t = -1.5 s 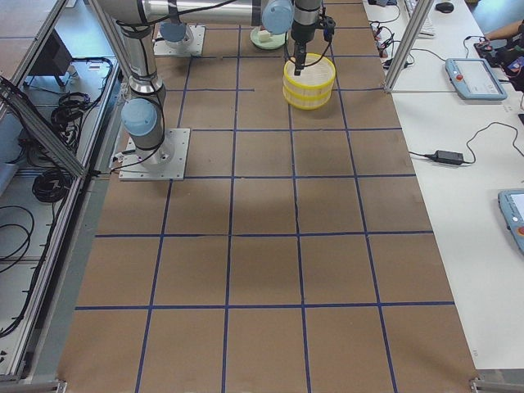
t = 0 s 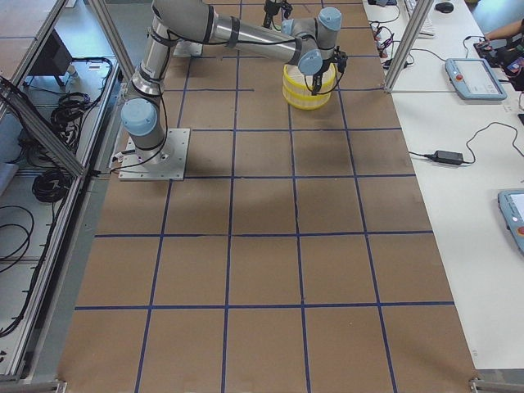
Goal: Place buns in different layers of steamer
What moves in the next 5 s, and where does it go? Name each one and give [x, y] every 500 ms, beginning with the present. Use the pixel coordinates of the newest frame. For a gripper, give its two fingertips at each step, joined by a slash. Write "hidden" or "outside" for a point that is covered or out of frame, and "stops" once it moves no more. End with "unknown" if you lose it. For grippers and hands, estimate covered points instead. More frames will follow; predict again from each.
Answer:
yellow steamer layer with white liner: [309, 75] [312, 80] [315, 85] [317, 92] [316, 105] [317, 102] [318, 93] [317, 85] [315, 78] [314, 73] [314, 73]
right gripper: [314, 95]/[316, 91] [317, 98]/[318, 94] [319, 102]/[320, 98] [321, 108]/[322, 104] [322, 120]/[323, 117] [322, 118]/[323, 114] [321, 109]/[322, 105] [318, 100]/[319, 97] [312, 93]/[313, 90] [308, 88]/[309, 84] [308, 88]/[309, 84]
left gripper: [264, 31]/[269, 29] [271, 31]/[276, 29] [278, 31]/[282, 28] [286, 34]/[290, 32] [298, 48]/[304, 46] [299, 49]/[305, 47] [294, 36]/[299, 34] [286, 28]/[290, 26] [273, 26]/[278, 23] [264, 24]/[269, 22] [266, 25]/[271, 23]

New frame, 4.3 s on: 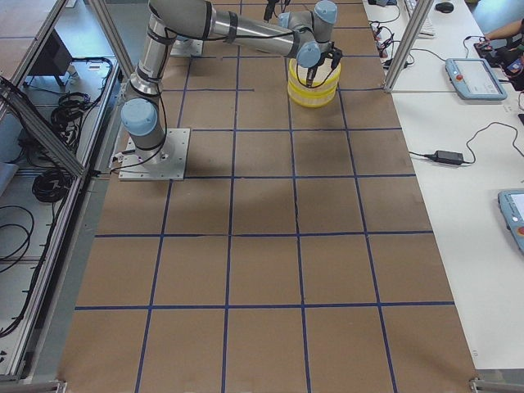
right gripper: [308, 88]/[309, 84] [308, 88]/[309, 84] [307, 88]/[309, 85] [307, 88]/[309, 85] [307, 88]/[308, 85] [306, 88]/[308, 85] [306, 88]/[308, 85] [306, 88]/[307, 84] [306, 87]/[308, 82] [301, 83]/[304, 78] [297, 79]/[300, 74]
left gripper: [264, 24]/[269, 21] [264, 25]/[269, 23] [270, 24]/[275, 22] [276, 23]/[280, 21] [282, 25]/[286, 23] [288, 28]/[292, 26] [295, 33]/[299, 31] [301, 41]/[306, 39] [305, 54]/[310, 52] outside outside

